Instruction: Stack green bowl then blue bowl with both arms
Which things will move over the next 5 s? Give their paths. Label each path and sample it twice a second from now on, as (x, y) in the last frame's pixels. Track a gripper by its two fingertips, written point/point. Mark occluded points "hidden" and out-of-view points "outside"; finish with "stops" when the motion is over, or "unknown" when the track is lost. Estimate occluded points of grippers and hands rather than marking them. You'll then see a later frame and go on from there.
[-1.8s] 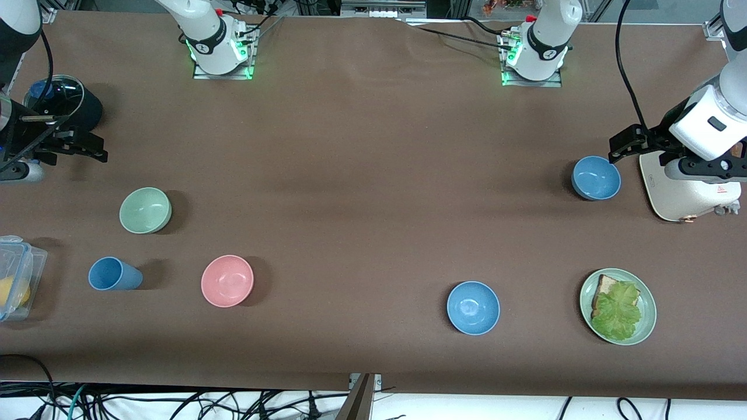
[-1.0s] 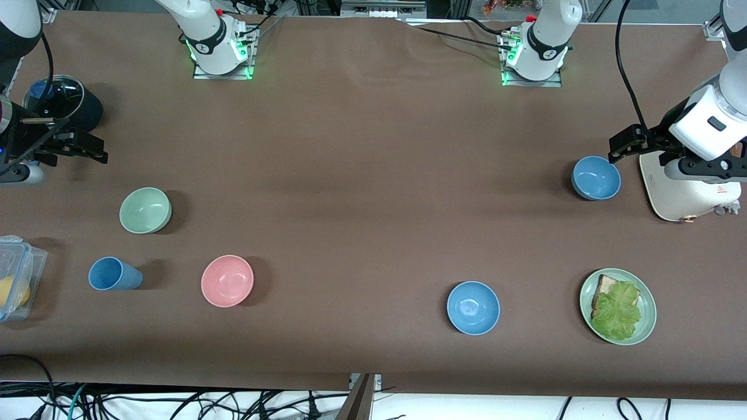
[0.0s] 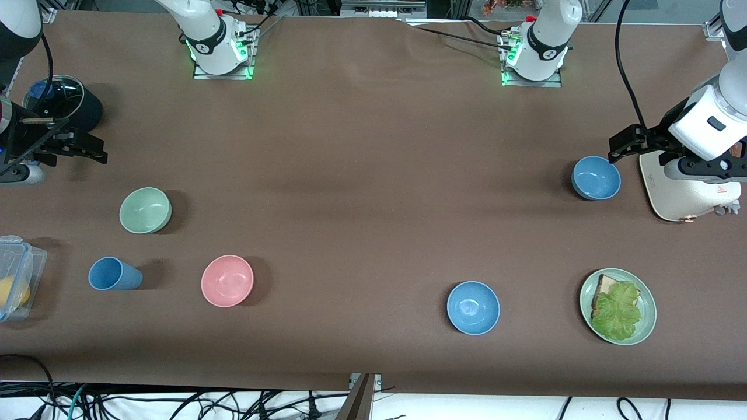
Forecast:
robot's right gripper: (57, 162)/(104, 159) (57, 162)/(103, 159) (57, 162)/(103, 159) (55, 162)/(102, 160) (47, 165)/(92, 164) (44, 175)/(86, 175) (52, 198)/(88, 196) (82, 209)/(113, 206) (100, 218)/(127, 214) (111, 221)/(136, 217) (122, 220)/(136, 217)

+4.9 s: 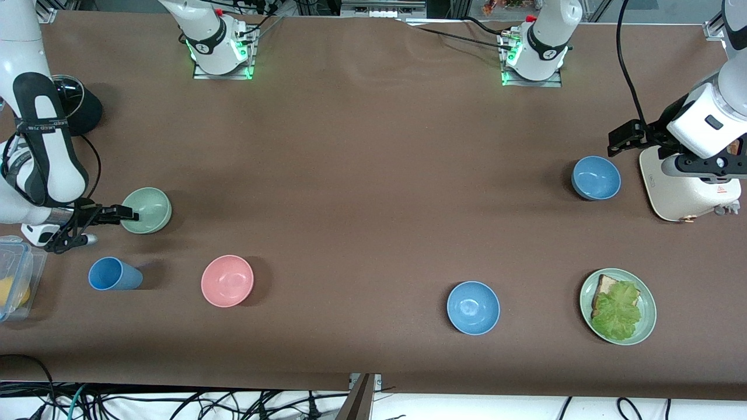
green bowl: (145, 210) (146, 210) (148, 210) (171, 210) (220, 212) (277, 211) (339, 196) (383, 182) (399, 177) stops
robot's right gripper: (118, 221)/(137, 217) (129, 219)/(130, 219) (130, 218)/(131, 218) (149, 215)/(150, 215) (200, 215)/(201, 215) (255, 213)/(256, 213) (322, 194)/(323, 194) (365, 179)/(366, 179) (380, 173)/(381, 173) (371, 178)/(385, 180) (335, 194)/(367, 197)

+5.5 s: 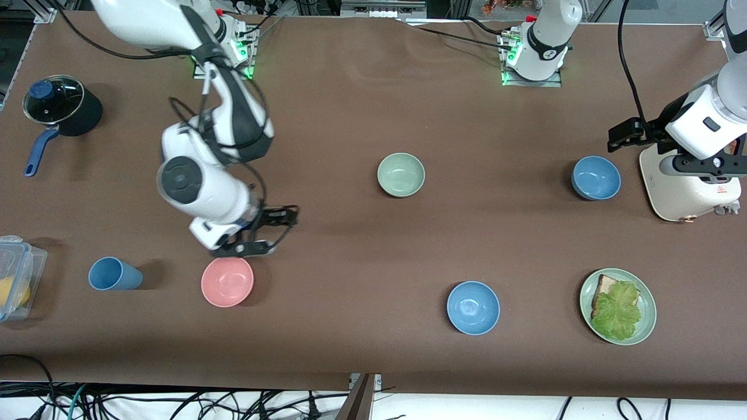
blue bowl: (595, 178) (595, 178) (595, 178) (595, 178) (595, 178) (596, 179) (596, 181) (594, 183) (573, 184) (503, 177) (423, 165)
robot's left gripper: (611, 147)/(656, 148) (618, 162)/(660, 170) (616, 178)/(651, 193) (619, 184)/(648, 204) (600, 183)/(626, 202) (601, 190)/(619, 206) (608, 197)/(610, 199) (608, 199)/(610, 201) (596, 203)/(598, 205) (526, 196)/(528, 198) (433, 180)/(435, 181)
robot's right gripper: (254, 227)/(288, 224) (190, 231)/(227, 228) (127, 209)/(167, 207) (100, 177)/(144, 175) (78, 163)/(124, 161) (64, 161)/(110, 157) stops

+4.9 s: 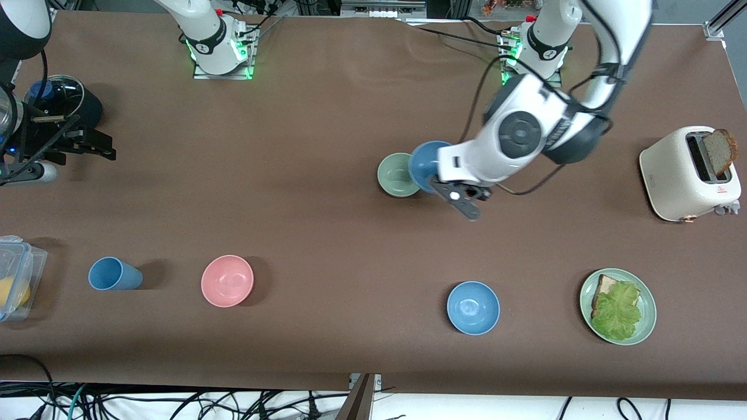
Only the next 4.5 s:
blue bowl: (435, 167) (397, 162) (398, 163) (398, 165) (400, 169) stops
robot's left gripper: (454, 184)/(456, 186) (417, 176)/(419, 178) (417, 175)/(419, 176) (416, 176)/(418, 177) (416, 177)/(418, 179) (411, 175)/(427, 184) (449, 170)/(484, 184) (547, 165)/(592, 171) (604, 160)/(652, 160) (615, 147)/(660, 145)

